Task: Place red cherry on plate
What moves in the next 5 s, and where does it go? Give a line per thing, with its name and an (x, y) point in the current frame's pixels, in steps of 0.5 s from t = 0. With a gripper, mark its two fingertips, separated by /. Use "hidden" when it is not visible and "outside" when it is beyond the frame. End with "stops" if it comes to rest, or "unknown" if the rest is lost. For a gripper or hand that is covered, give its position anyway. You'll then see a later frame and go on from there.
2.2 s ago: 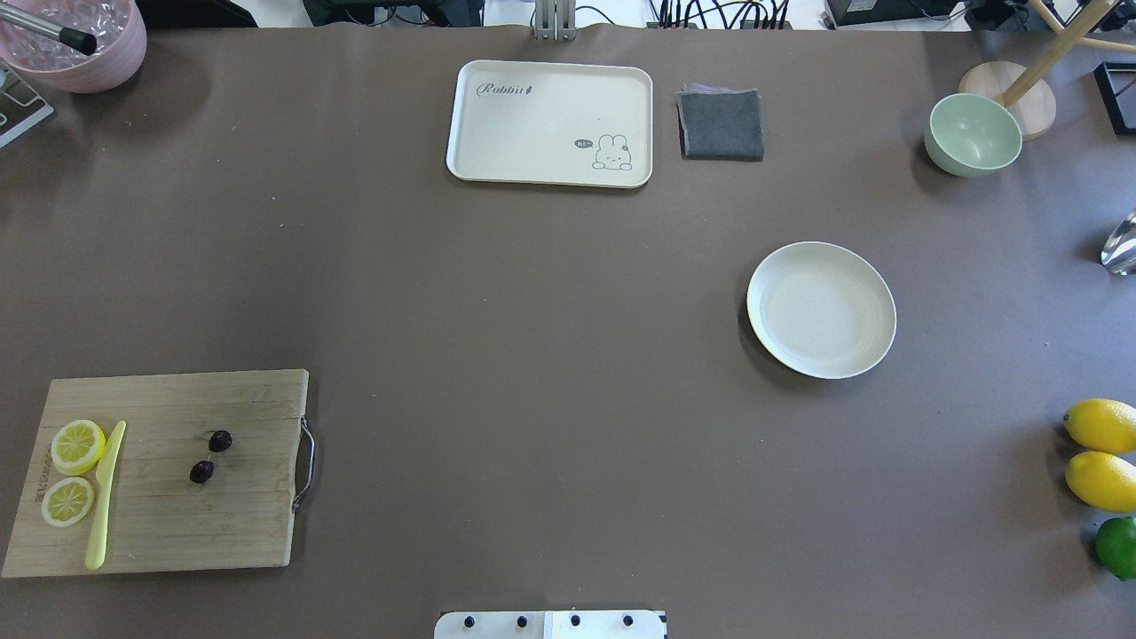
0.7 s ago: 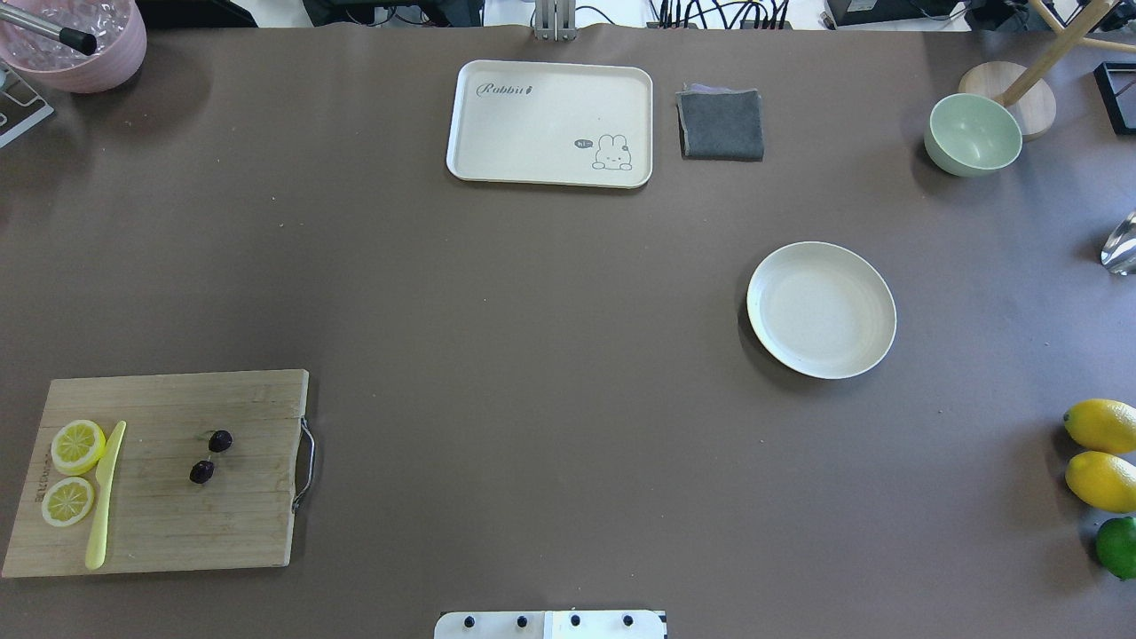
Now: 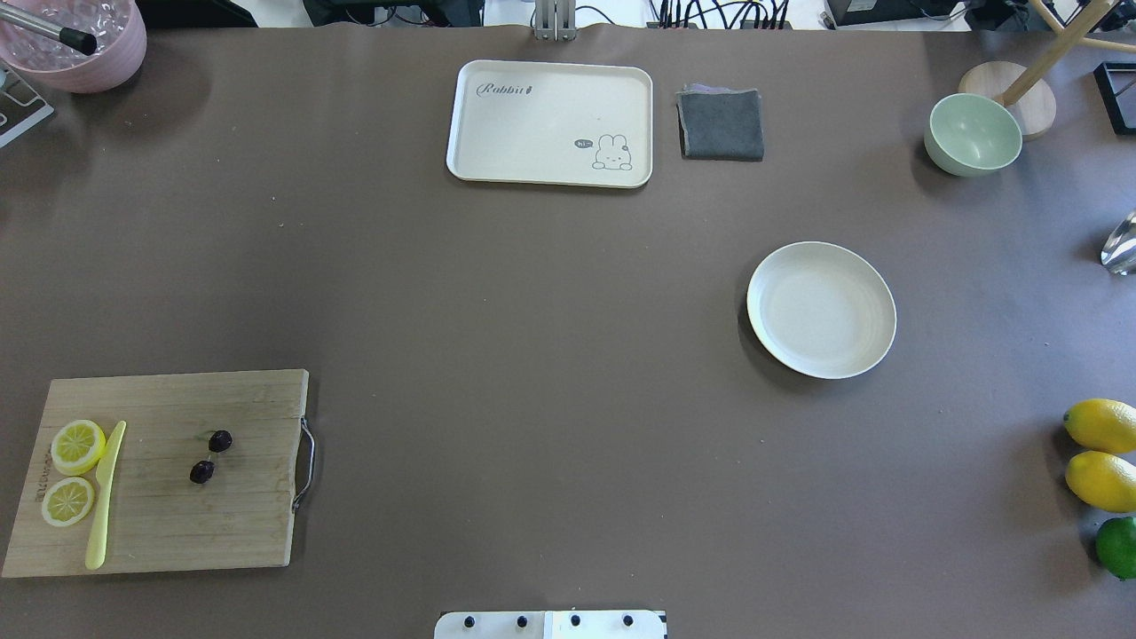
round white plate: (822, 311) (822, 311) (822, 311) (822, 311) (822, 311) (822, 311) (822, 311) (820, 311) (751, 294) (642, 311) (566, 357)
robot's left gripper: outside outside outside outside outside outside outside outside outside outside/(38, 233) (117, 348)/(187, 344)
robot's right gripper: outside outside outside (992, 301)/(1048, 290) (890, 310)/(942, 300) (873, 302)/(914, 296) (867, 299)/(903, 296) (881, 304)/(885, 304) (822, 287)/(825, 287) (697, 317)/(700, 318) (624, 372)/(627, 372)

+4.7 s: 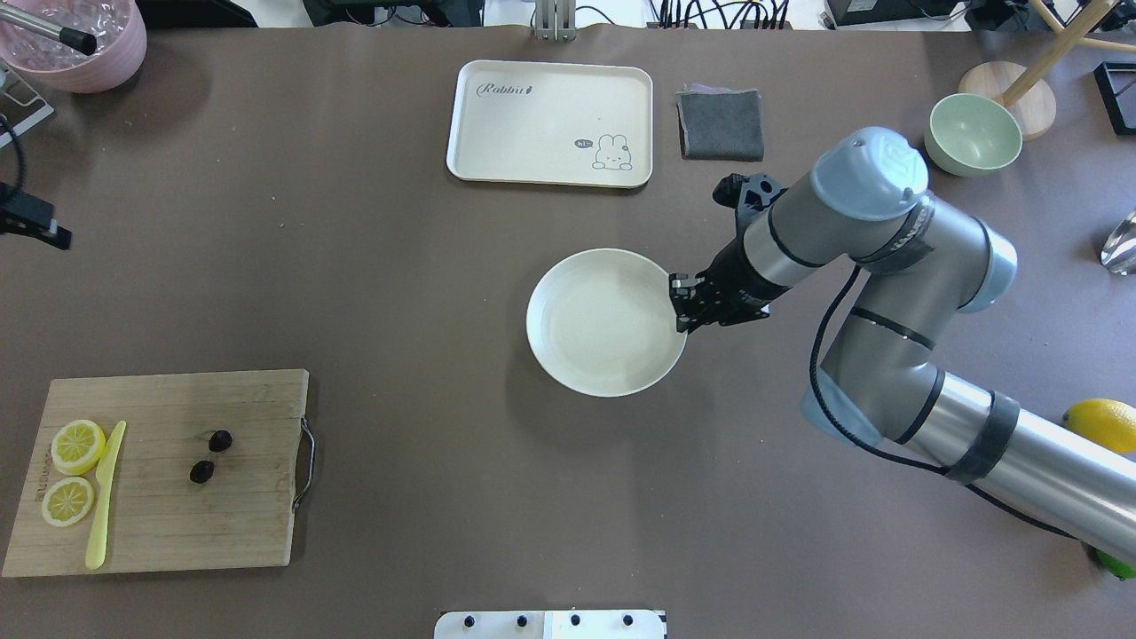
round white plate: (607, 321) (547, 375) (536, 390) stops
pair of dark red cherries: (211, 456) (211, 456) (211, 456) (211, 456) (220, 453) (275, 435) (383, 400) (484, 383) (525, 384) (542, 388) (543, 389)
robot's left gripper: (31, 273)/(101, 264) (140, 378)/(209, 375) (159, 428)/(223, 429) (174, 439)/(231, 441) (205, 438)/(229, 440) (242, 426)/(249, 427) (374, 380)/(380, 380) (484, 364)/(490, 363) (502, 363)/(530, 358) (400, 307)/(467, 292) (135, 231)/(201, 238)
robot's right gripper: (666, 338)/(669, 338) (617, 382)/(620, 383) (607, 391)/(612, 392) (586, 368)/(640, 377) (594, 361)/(657, 371) (599, 349)/(662, 361) (660, 319)/(723, 336) (704, 298)/(766, 316) (754, 291)/(815, 305) (805, 283)/(866, 291) (902, 246)/(965, 246)

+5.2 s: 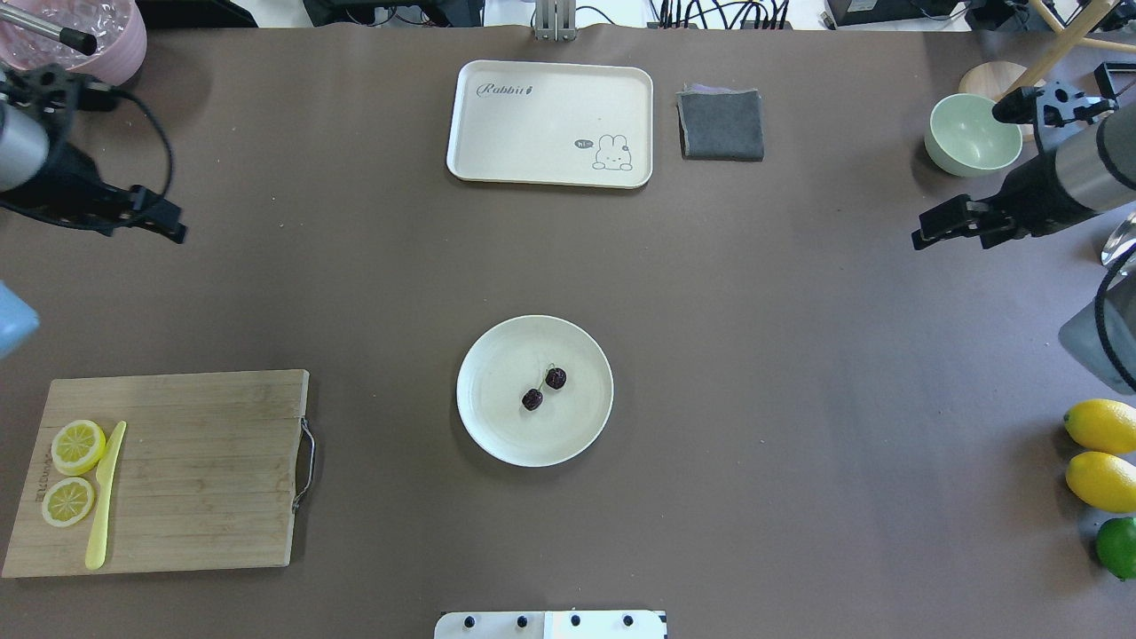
robot's left gripper: (12, 216)/(79, 232) outside outside outside outside outside outside outside outside outside outside
robot's right gripper: (968, 243)/(1031, 237) (1126, 261)/outside outside outside outside outside outside outside outside outside outside

